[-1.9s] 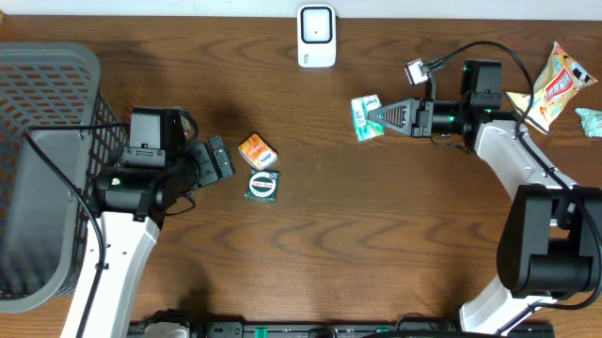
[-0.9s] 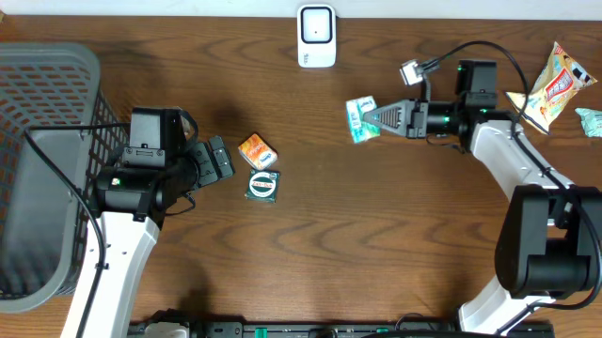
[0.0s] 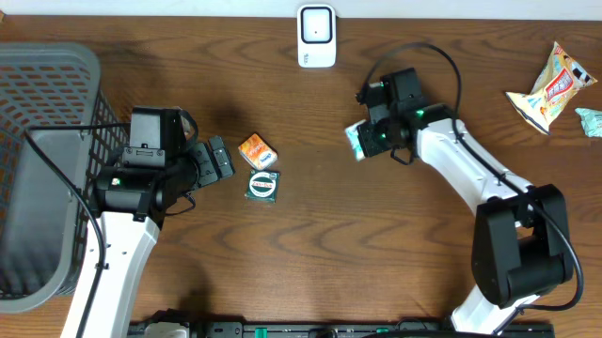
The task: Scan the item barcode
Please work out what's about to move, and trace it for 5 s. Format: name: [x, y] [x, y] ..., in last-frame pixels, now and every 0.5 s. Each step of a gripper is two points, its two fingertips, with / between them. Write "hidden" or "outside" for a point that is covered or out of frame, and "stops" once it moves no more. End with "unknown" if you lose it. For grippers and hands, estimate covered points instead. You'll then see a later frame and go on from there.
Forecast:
teal and white tissue pack: [361, 139] [345, 71] hidden hidden hidden hidden hidden [563, 112] hidden [585, 154] [585, 154]
right gripper: [360, 137]/[367, 141] [343, 73]/[351, 73] [328, 32]/[336, 30] [313, 30]/[320, 26] [305, 32]/[313, 29] [363, 47]/[374, 44] [460, 68]/[475, 67] [557, 90]/[577, 90] [511, 81]/[526, 82] [414, 75]/[426, 77] [314, 94]/[333, 99]

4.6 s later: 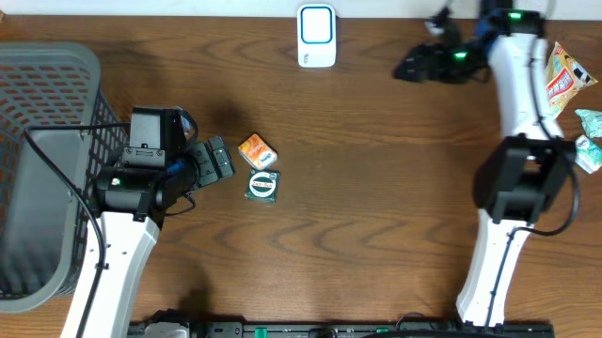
orange tissue pack: [258, 152] [258, 152] [258, 152] [258, 152] [259, 152] [290, 151] [334, 147] [336, 145] [331, 146] [326, 147] [308, 141]
right gripper: [394, 73]/[406, 76] [294, 99]/[314, 104] [244, 129]/[266, 141] [245, 137]/[264, 150] [250, 148]/[269, 152] [281, 152]/[299, 145] [315, 149]/[338, 138] [307, 147]/[340, 134] [309, 150]/[335, 139] [312, 153]/[331, 144] [306, 143]/[314, 139]

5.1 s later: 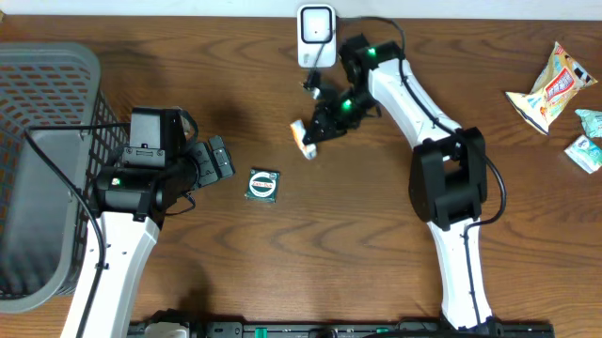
orange tissue pack: [304, 139] [325, 155] [330, 155] [330, 155] [329, 152] [340, 128] [367, 112] [365, 113] [359, 117] stops
right gripper: [305, 140]/[310, 137] [335, 153]/[340, 158] [349, 140]/[371, 143] [328, 150]/[344, 148] [331, 153]/[338, 151] [340, 129]/[345, 131] [366, 115]/[370, 117] [363, 116]/[368, 118] [358, 119]/[362, 121] stops

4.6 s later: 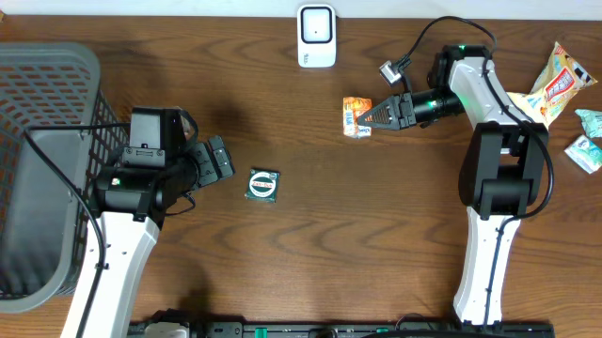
orange tissue pack: [357, 117] [357, 117] [361, 118] [368, 120] [374, 122] hidden hidden hidden hidden hidden hidden
right gripper: [357, 119]/[361, 121] [357, 120]/[361, 122] [360, 121]/[365, 121] [365, 121]/[372, 120] [370, 122]/[380, 119] [351, 86]/[361, 82] [327, 42]/[335, 37] [321, 36]/[329, 31] [322, 39]/[331, 35] [341, 34]/[349, 30] [426, 39]/[435, 35]

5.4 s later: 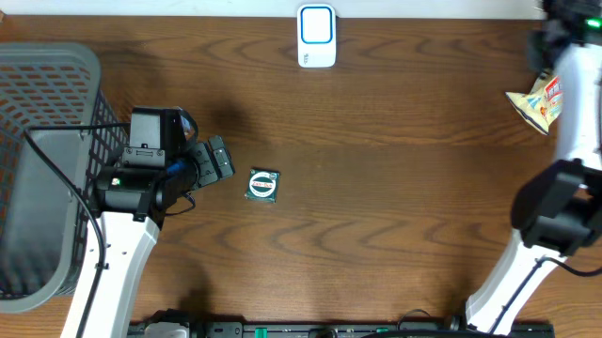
orange tissue pack: hidden [562, 136] [565, 149] stops
dark green box with round white label: [262, 185] [262, 185] [262, 185] [262, 185] [262, 185] [262, 185] [262, 185] [262, 185] [261, 187] [264, 184] [287, 169]
right gripper: [534, 64]/[544, 61] [564, 85]/[584, 93] [496, 85]/[513, 94] [379, 110]/[401, 114] [296, 141]/[323, 137] [268, 161]/[297, 153] [252, 170]/[281, 162] [248, 175]/[282, 169] [245, 184]/[277, 179] [256, 182]/[279, 177] [289, 166]/[312, 161]

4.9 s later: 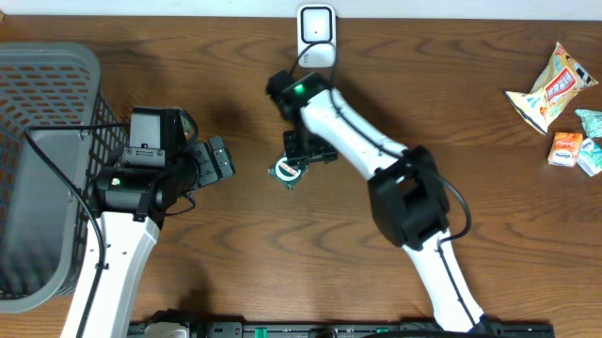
dark green box with round white label: [288, 169] [284, 171] [281, 172] [278, 174] [278, 174] [278, 174] [279, 174] [281, 176] [283, 178] [286, 182] [290, 185]
right gripper: [291, 166]/[313, 161] [277, 168]/[306, 162] [263, 170]/[299, 164] [252, 171]/[294, 165] [250, 166]/[296, 165] [252, 164]/[297, 166] [255, 162]/[298, 165] [258, 166]/[299, 167] [262, 170]/[300, 169] [264, 175]/[300, 167] [267, 179]/[296, 166]

